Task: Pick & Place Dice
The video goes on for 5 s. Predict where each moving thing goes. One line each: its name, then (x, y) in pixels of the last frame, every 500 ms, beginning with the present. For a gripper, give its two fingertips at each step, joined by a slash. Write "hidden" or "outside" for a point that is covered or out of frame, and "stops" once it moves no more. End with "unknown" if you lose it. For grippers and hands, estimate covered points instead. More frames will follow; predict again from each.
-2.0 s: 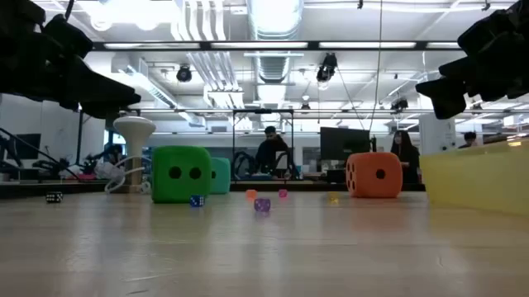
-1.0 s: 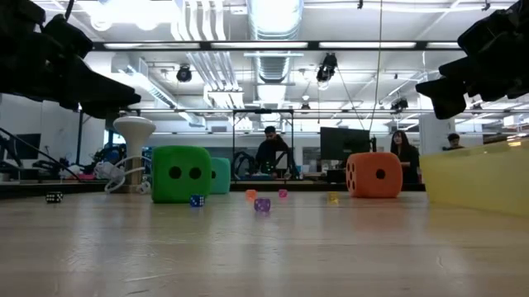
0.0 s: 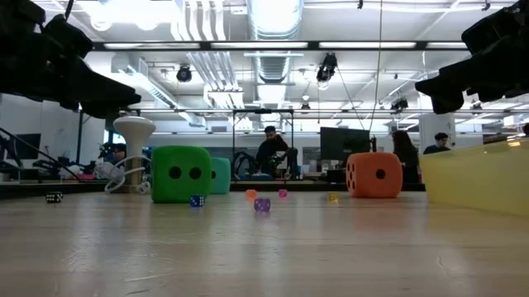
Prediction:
robot's left gripper: (141, 100)/(135, 94) (143, 96)/(139, 87) (143, 93)/(139, 82) (145, 90)/(141, 78) (148, 94)/(141, 76) (150, 79)/(142, 60) (147, 82)/(139, 66) stops
robot's right gripper: (438, 75)/(417, 87) (437, 67)/(416, 83) (425, 57)/(408, 72) (377, 69)/(369, 79) (344, 101)/(340, 108) (325, 137)/(321, 138) (337, 183)/(330, 178) (339, 196)/(332, 192) (336, 201)/(330, 197) (334, 200)/(332, 200) (334, 194)/(334, 193)

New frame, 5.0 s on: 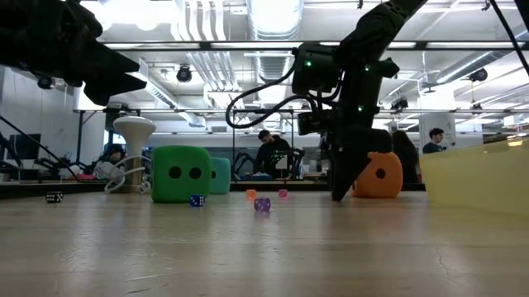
small yellow die: (336, 196) (333, 141) (378, 100) hidden hidden hidden hidden hidden hidden hidden hidden
robot's left gripper: (147, 84)/(139, 69) (146, 86)/(139, 71) (146, 86)/(138, 71) (145, 91)/(138, 75) (144, 93)/(137, 77) stops
robot's right gripper: (335, 195)/(334, 195) (325, 135)/(325, 135) (398, 106)/(398, 107) (476, 161)/(476, 161) (488, 184)/(487, 183) (475, 184)/(474, 183) (483, 164)/(481, 168) (477, 126)/(476, 138) (405, 89)/(401, 93) (391, 134)/(387, 128) (389, 150)/(384, 140)

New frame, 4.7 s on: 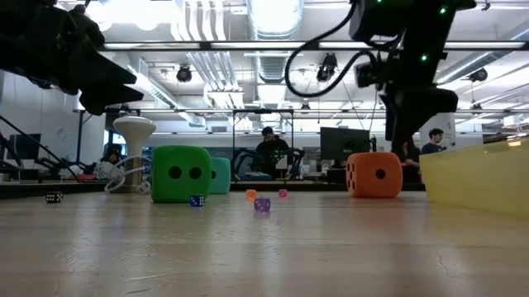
large orange foam die: (374, 175) (374, 175) (374, 175) (374, 175) (375, 175) (375, 175) (374, 175) (371, 171) (376, 136) (382, 100) (449, 85)
robot's right gripper: (395, 149)/(389, 141) (388, 149)/(382, 139) (376, 150)/(370, 138) (379, 158)/(374, 143) (379, 172)/(374, 156) (379, 173)/(376, 163) (378, 172)/(377, 166) (369, 157)/(369, 155) (355, 127)/(355, 127) (372, 74)/(372, 75) (458, 39)/(456, 42)

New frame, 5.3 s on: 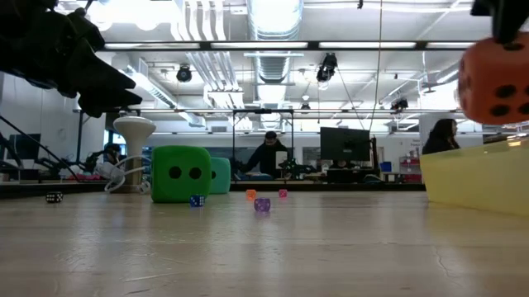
large orange foam die: (499, 79) (512, 118) (526, 157) (523, 157) hidden hidden hidden hidden hidden hidden hidden
robot's left gripper: (142, 100)/(135, 86) (142, 100)/(135, 85) (142, 100)/(135, 85) (142, 100)/(135, 85) (142, 100)/(135, 85) (142, 100)/(135, 85) (142, 100)/(135, 85) (147, 76)/(139, 57) (133, 93)/(121, 79) (97, 131)/(84, 128) (67, 146)/(58, 142)
robot's right gripper: (508, 47)/(505, 49) outside outside outside outside outside outside (482, 49)/(463, 64) (436, 71)/(428, 75) (425, 67)/(420, 70) (425, 69)/(420, 71)

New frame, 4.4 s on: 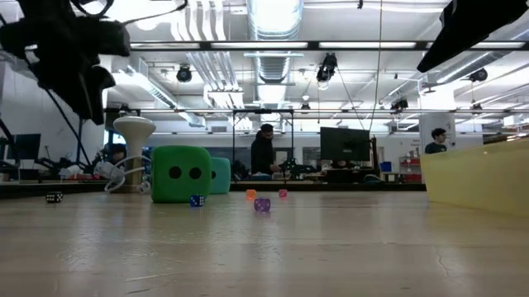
small black die: (54, 197) (54, 197) (54, 197) (54, 197) (54, 197) (54, 197) (54, 197) (57, 196) (62, 194) (66, 191) hidden
robot's left gripper: (102, 126)/(89, 122) (77, 141)/(68, 135) (63, 163)/(54, 165) (61, 181)/(45, 188) (66, 188)/(51, 194) (62, 196)/(49, 204) (67, 198)/(58, 205) (63, 201)/(59, 204) (55, 203)/(53, 204) (60, 199)/(58, 199) (130, 135)/(129, 131)
robot's right gripper: (424, 67)/(421, 70) (425, 69)/(420, 71) (427, 73)/(422, 75) (433, 87)/(428, 87) (433, 86)/(428, 87) (433, 85)/(427, 86) (434, 85)/(429, 87) (436, 84)/(430, 87) (435, 82)/(429, 86) (429, 74)/(422, 79) (406, 57)/(401, 61)

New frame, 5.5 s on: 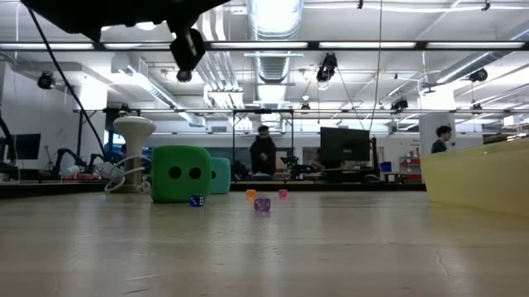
robot's left gripper: outside outside outside outside outside outside outside outside outside outside (203, 27)/(198, 10)
robot's right gripper: outside outside outside outside outside outside outside outside outside outside (511, 30)/(509, 33)

